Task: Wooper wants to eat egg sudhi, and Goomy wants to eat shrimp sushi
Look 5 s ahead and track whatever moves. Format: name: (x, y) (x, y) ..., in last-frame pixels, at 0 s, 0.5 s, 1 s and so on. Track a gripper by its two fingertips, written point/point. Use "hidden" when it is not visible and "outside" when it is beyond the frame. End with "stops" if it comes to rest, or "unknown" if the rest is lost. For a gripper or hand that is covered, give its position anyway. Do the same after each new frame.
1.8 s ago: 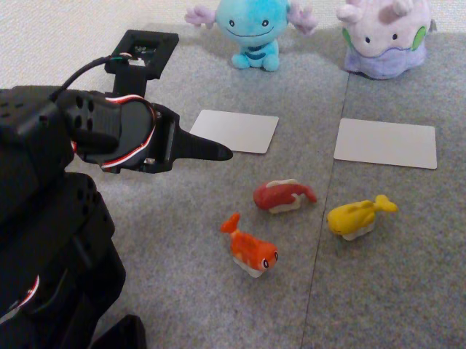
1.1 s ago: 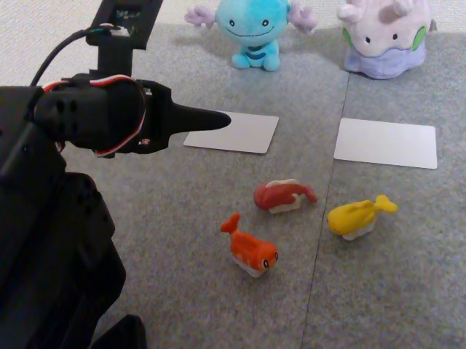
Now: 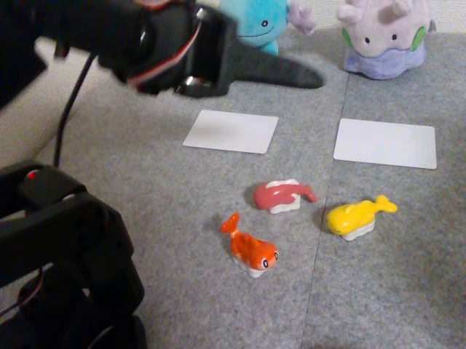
yellow fish sushi toy: (358, 218) (358, 218) (358, 218) (358, 218) (358, 218) (358, 218) (347, 194) (315, 149) (220, 52) (222, 81) (223, 111)
gripper: (232, 82)/(303, 88) (287, 139)/(358, 162) (302, 197)/(357, 226) (330, 199)/(378, 226) (327, 218)/(373, 246) (328, 218)/(350, 231) (329, 217)/(331, 219) (309, 149)/(312, 150) (206, 67)/(209, 67) (210, 119)/(213, 119) (220, 136)/(222, 136)

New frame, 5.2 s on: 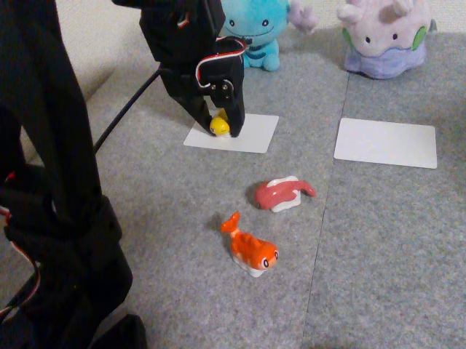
gripper: (220, 138)/(222, 138) (218, 141)/(241, 142) (204, 97)/(231, 97) (152, 54)/(202, 40) (184, 160)/(234, 138) (206, 230)/(252, 206) (209, 244)/(253, 219) (226, 270)/(270, 250) (224, 276)/(265, 256) (232, 272)/(258, 259) (232, 272)/(255, 261)

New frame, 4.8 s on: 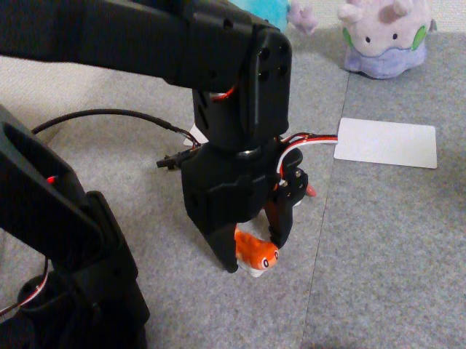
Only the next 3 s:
orange fish sushi toy: (250, 248) (252, 254) (256, 226) (261, 197) (297, 137) (340, 96) (363, 96)
gripper: (232, 272)/(258, 259) (235, 269)/(241, 267) (237, 266)/(241, 264) (241, 218)/(245, 217) (280, 141)/(284, 140) (333, 102)/(338, 100) (370, 105)/(374, 104)

